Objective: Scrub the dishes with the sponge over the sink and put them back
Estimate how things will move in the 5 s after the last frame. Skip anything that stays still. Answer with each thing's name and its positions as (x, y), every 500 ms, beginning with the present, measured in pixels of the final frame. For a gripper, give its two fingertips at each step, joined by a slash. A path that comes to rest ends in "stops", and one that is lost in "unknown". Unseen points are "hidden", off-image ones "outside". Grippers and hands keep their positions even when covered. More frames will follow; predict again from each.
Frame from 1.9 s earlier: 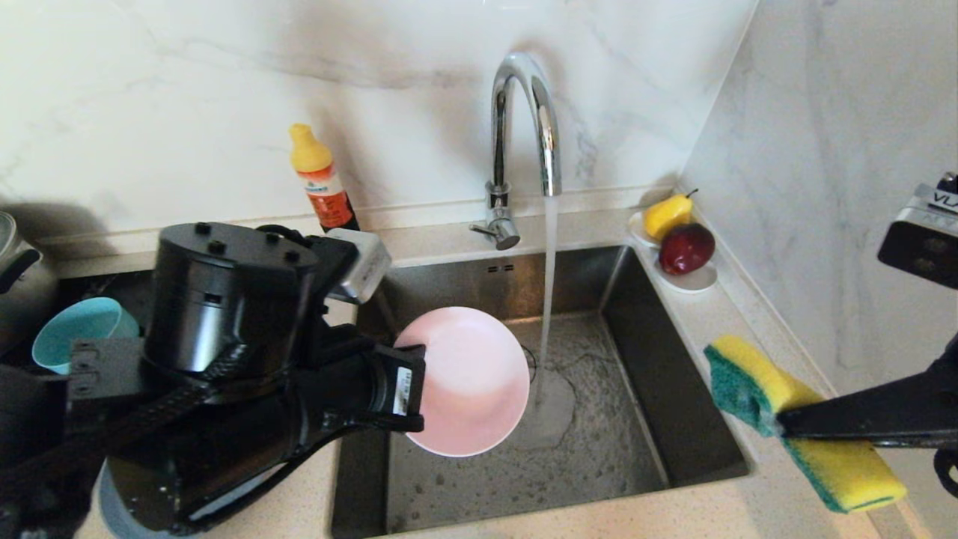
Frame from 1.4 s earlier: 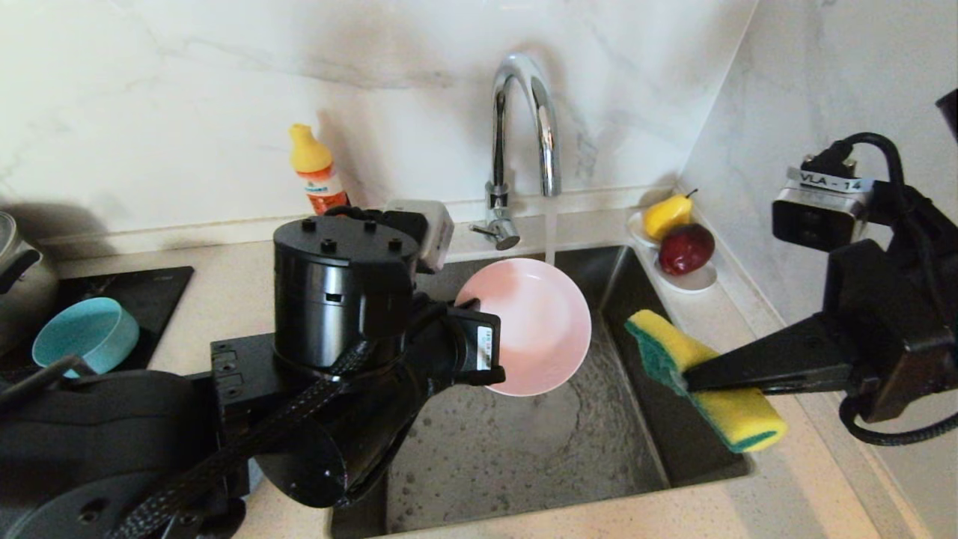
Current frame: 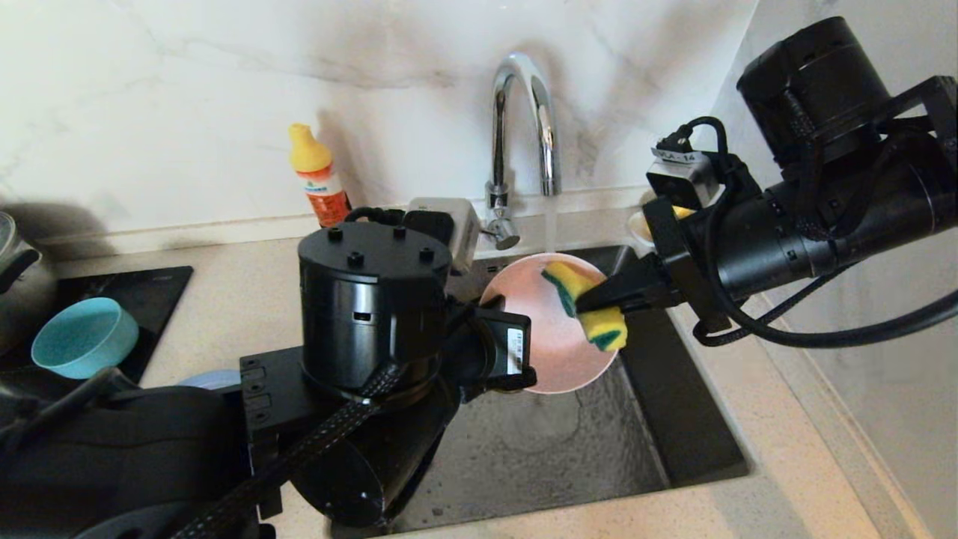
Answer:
pink bowl: (549, 323) (548, 317) (547, 309) (548, 298) (544, 296) (538, 292) (533, 288) (531, 288) (525, 295) (515, 313) (512, 324)
yellow and green sponge: (587, 304) (599, 308) (604, 315) (574, 331) (563, 314) (580, 314) (588, 317) (564, 308) (612, 267) (704, 269) (814, 284)
robot's left gripper: (493, 301)/(494, 301) (490, 302)/(492, 302) (488, 284)/(489, 284) (490, 276)/(491, 276) (487, 279)/(488, 279) (482, 283)/(483, 283) (474, 269)/(475, 269) (472, 272)/(474, 272) (472, 278)/(473, 278) (460, 300)/(461, 300) (465, 332)/(466, 331)
robot's right gripper: (585, 304)/(586, 305) (599, 276)/(600, 277) (608, 317)/(609, 318) (570, 338)/(571, 339) (565, 301)/(566, 302) (599, 265)/(600, 266) (587, 322)/(588, 323) (553, 319)/(554, 320) (615, 247)/(616, 248) (694, 264)/(695, 265) (812, 289)/(813, 291)

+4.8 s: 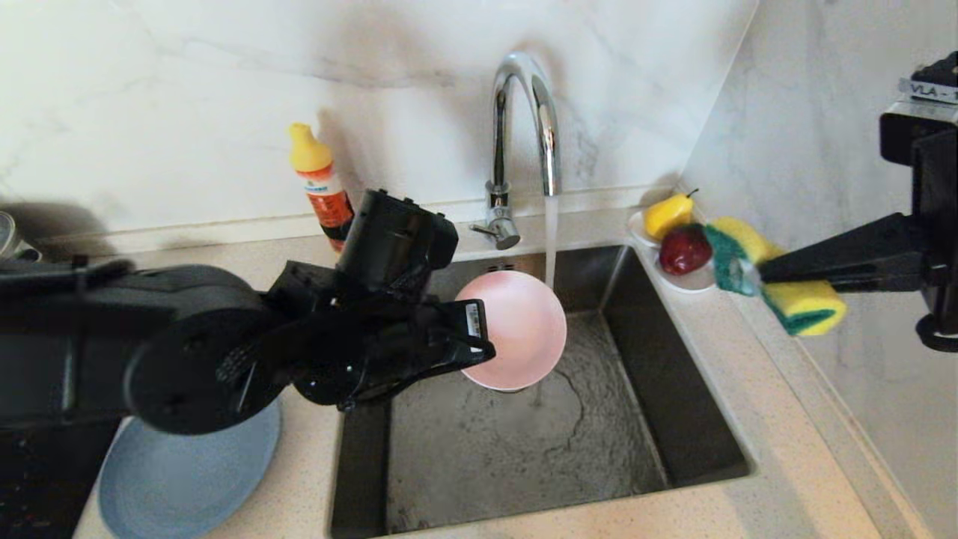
pink bowl: (506, 331) (523, 314) (548, 307) (540, 322) (531, 337) (492, 289) (460, 217) (432, 140) (413, 99) (404, 155) (282, 228)
yellow and green sponge: (771, 275) (872, 296) (882, 310) (878, 322) (874, 334) (846, 341) (826, 356) (813, 369) (802, 370) (812, 369) (818, 374)
robot's left gripper: (461, 326)/(462, 326) (482, 320)/(483, 320) (509, 317)/(509, 317) (509, 322)/(510, 322) (488, 342)/(489, 342) (452, 292)/(453, 292) (416, 218)/(417, 217) (387, 143)/(388, 142) (367, 104)/(368, 103) (378, 180)/(379, 180) (246, 218)/(248, 218)
robot's right gripper: (764, 275)/(765, 277) (854, 294)/(854, 296) (863, 308)/(863, 309) (867, 314)/(867, 316) (856, 329)/(857, 331) (834, 337)/(834, 339) (813, 353)/(814, 354) (803, 366)/(803, 367) (790, 365)/(790, 366) (801, 364)/(801, 365) (813, 375)/(814, 376)

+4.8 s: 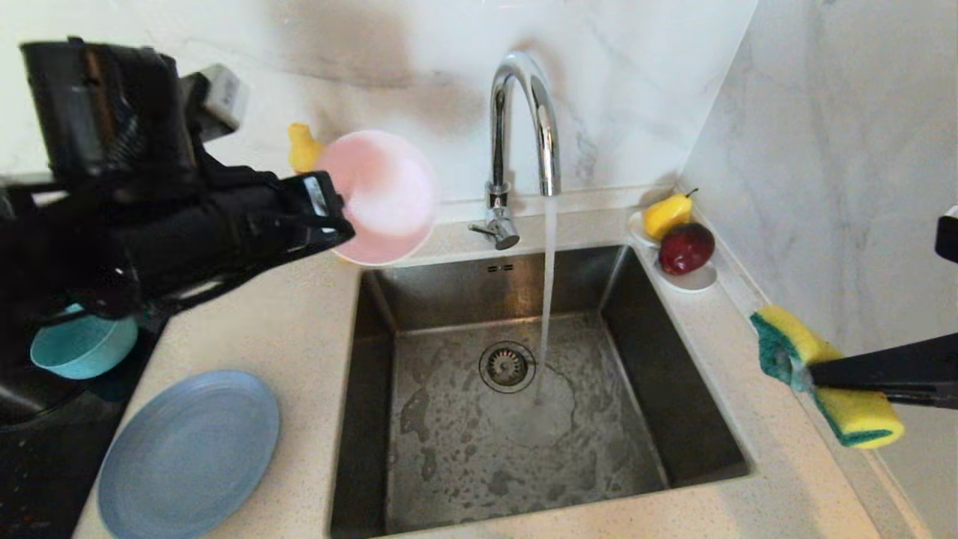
pink bowl: (374, 198) (144, 273) (69, 350) (4, 426) (6, 439) (13, 447) (18, 454) stops
yellow and green sponge: (823, 376) (811, 370) (791, 370) (771, 370) (769, 371) (769, 372) stops
robot's left gripper: (331, 204)/(333, 203) (94, 303)/(95, 302) outside outside outside outside outside (36, 468)/(37, 467) (61, 510)/(121, 479) (66, 519)/(151, 474) (81, 515)/(169, 462)
robot's right gripper: (812, 375)/(813, 376) (802, 368)/(803, 369) (777, 364)/(777, 366) (762, 367)/(762, 369) (764, 367)/(764, 368) (764, 365)/(765, 366) (761, 372)/(762, 373) stops

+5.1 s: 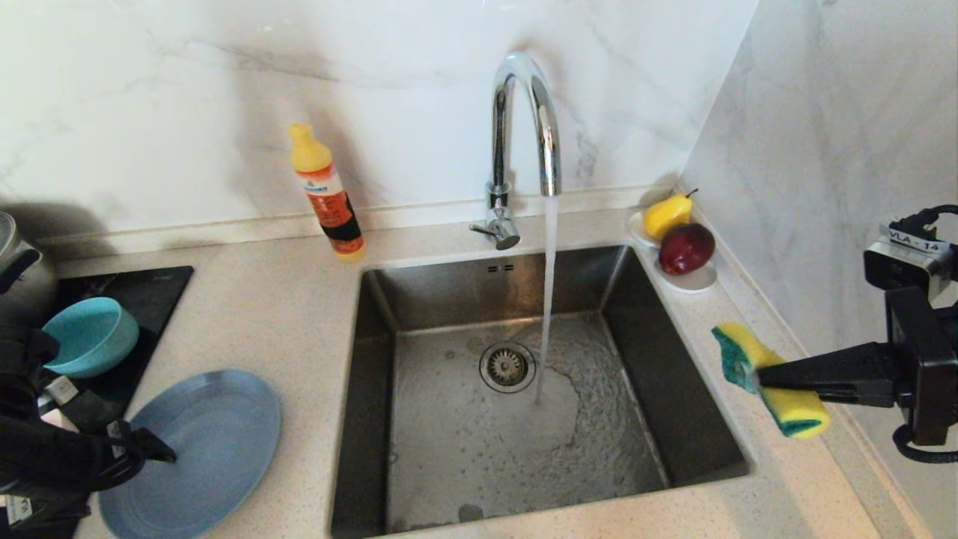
blue plate: (190, 457) (190, 457) (186, 438) (187, 426) (192, 426) (195, 429) (198, 433) (199, 434) (199, 434) (213, 419) (190, 405)
robot's left gripper: (83, 515)/(172, 461) (95, 509)/(173, 460) (116, 490)/(135, 477) (110, 483)/(115, 480) (101, 453)/(102, 453) (104, 467)/(106, 467) (104, 478)/(145, 451) (113, 481)/(173, 432) (120, 477)/(170, 438) (141, 466)/(145, 462) (117, 443)/(118, 442)

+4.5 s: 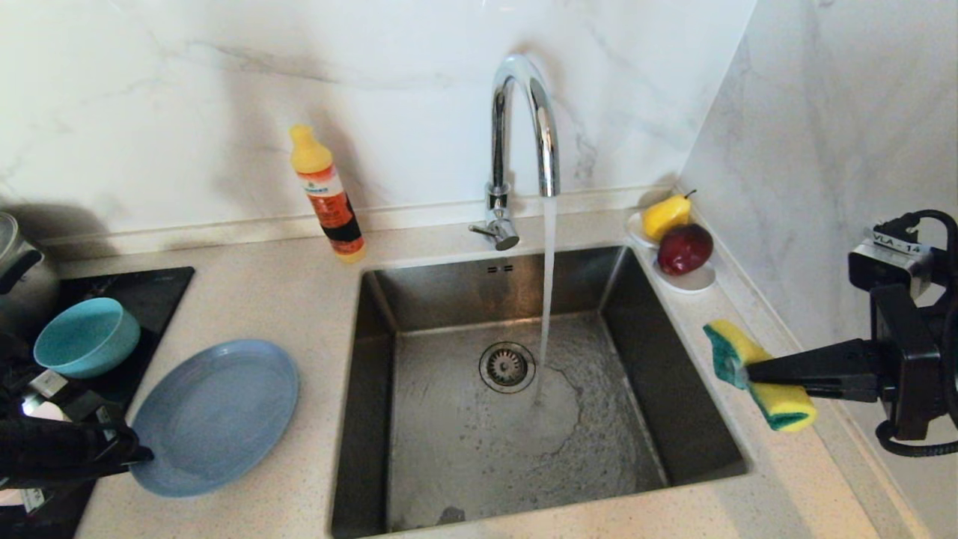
blue plate: (214, 418) (189, 404) (179, 436) (254, 456) (390, 396) (505, 361) (563, 342) (562, 345) (489, 331) (448, 286) (438, 272)
yellow and green sponge: (757, 376) (757, 380) (760, 383) (769, 386) (790, 387) (810, 387) (817, 388) (816, 386) (816, 389) (809, 396) (810, 395)
robot's left gripper: (140, 465)/(144, 462) (114, 440)/(115, 439) (66, 461)/(67, 460) (153, 476)/(154, 476) (306, 379)/(307, 378) (431, 354)/(432, 354) (492, 340)/(493, 340) (511, 346)/(511, 345) (430, 323)/(431, 322) (388, 268)/(389, 268) (378, 247)/(379, 247)
robot's right gripper: (751, 373)/(752, 374) (750, 376)/(750, 377) (753, 382)/(753, 383) (761, 383)/(762, 384) (777, 387)/(778, 388) (804, 382)/(805, 383) (806, 386)/(807, 387) (805, 383)/(805, 384) (806, 384)/(806, 386) (800, 394)/(800, 395) (800, 393)/(800, 394)

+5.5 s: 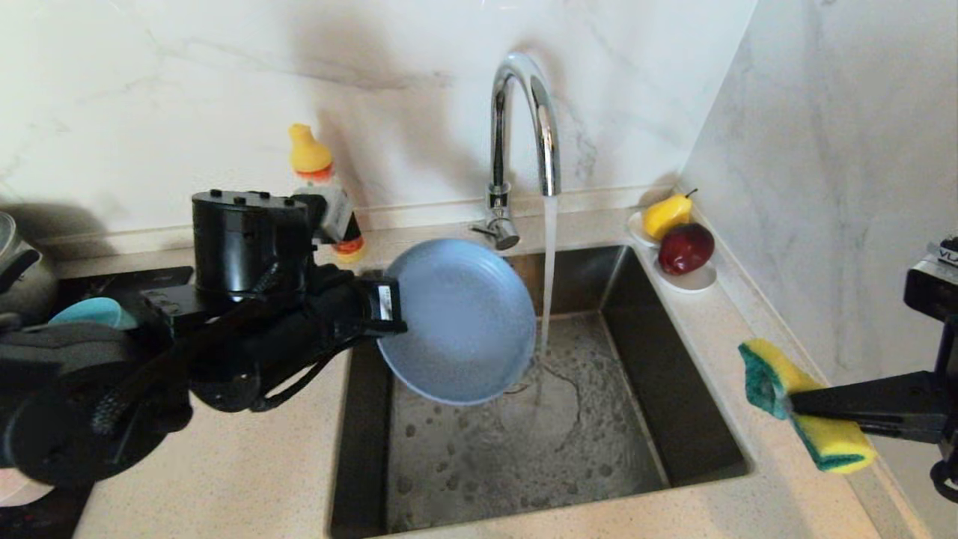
blue plate: (454, 322) (469, 409) (503, 418) (506, 405) (509, 392) (508, 392) (507, 392) (506, 401) (505, 399) (503, 386) (507, 383)
yellow and green sponge: (804, 406) (783, 409) (709, 395) (625, 398) (540, 400) (516, 406) (493, 412) (508, 388) (536, 381) (545, 403) (506, 445)
robot's left gripper: (383, 284)/(383, 284) (391, 357)/(392, 357) (417, 358)/(418, 359) (425, 347)/(426, 347) (425, 335)/(426, 336) (428, 335)/(428, 336) (426, 333)/(427, 334) (425, 338)/(426, 338) (421, 339)/(422, 340) (418, 326)/(419, 327) (421, 324)/(422, 325)
robot's right gripper: (794, 402)/(794, 403) (773, 407)/(773, 408) (700, 391)/(700, 392) (588, 396)/(590, 397) (535, 398)/(537, 399) (499, 417)/(501, 417) (493, 410)/(495, 411) (507, 386)/(508, 387) (534, 369)/(536, 370) (544, 402)/(545, 403) (502, 441)/(504, 442)

